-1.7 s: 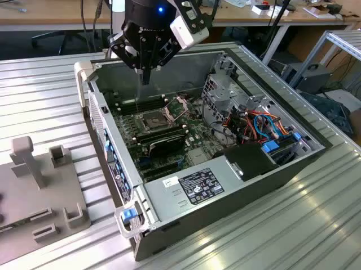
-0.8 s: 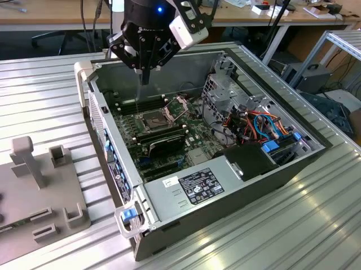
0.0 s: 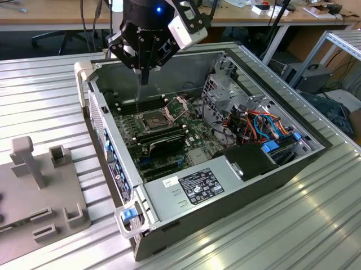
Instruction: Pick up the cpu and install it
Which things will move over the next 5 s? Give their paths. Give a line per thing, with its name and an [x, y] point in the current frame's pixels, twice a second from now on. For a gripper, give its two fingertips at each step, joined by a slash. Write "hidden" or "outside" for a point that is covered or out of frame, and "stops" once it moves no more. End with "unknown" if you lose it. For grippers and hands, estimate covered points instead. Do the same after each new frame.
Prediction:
gripper: [143, 83]/[143, 83] [142, 83]/[142, 83] [142, 83]/[141, 83] [141, 83]/[141, 83] [139, 83]/[139, 83] [139, 83]/[138, 84] [138, 84]/[137, 84] stops

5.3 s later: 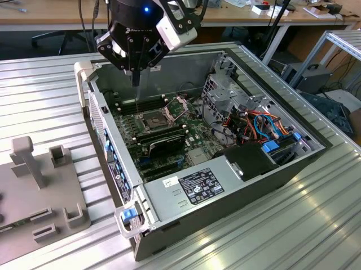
gripper: [134, 84]/[134, 84] [133, 84]/[133, 84] [132, 85]/[132, 85] [131, 85]/[131, 85] [130, 85]/[130, 85] [129, 85]/[129, 85] [128, 85]/[128, 85] [126, 86]/[126, 86] [125, 86]/[124, 86] [123, 86]/[123, 86] [121, 86]/[121, 86]

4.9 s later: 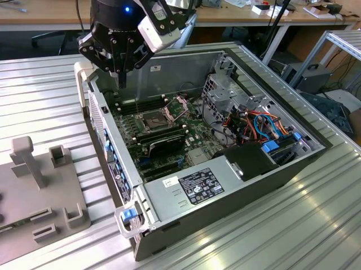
gripper: [121, 86]/[121, 86] [120, 87]/[119, 87] [118, 87]/[118, 87] [117, 87]/[117, 87] [116, 87]/[116, 87] [116, 87]/[116, 87] [115, 87]/[115, 87] [114, 88]/[113, 88] stops

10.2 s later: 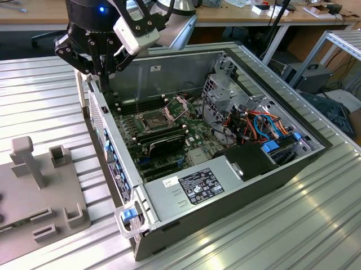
gripper: [105, 89]/[104, 89] [104, 89]/[104, 89] [103, 89]/[103, 89] [102, 90]/[102, 90] [101, 90]/[101, 90] [100, 90]/[100, 90] [97, 90]/[97, 90] [93, 91]/[93, 91] stops

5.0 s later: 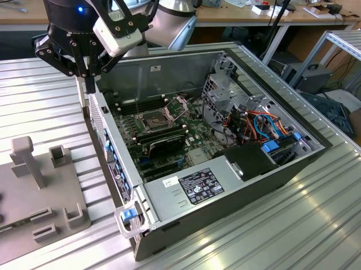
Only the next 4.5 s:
gripper: [91, 91]/[90, 91] [89, 92]/[88, 92] [89, 92]/[88, 92] [87, 92]/[87, 92] [84, 93]/[84, 93] [80, 93]/[80, 93] [77, 94]/[77, 94] [75, 94]/[75, 94] stops

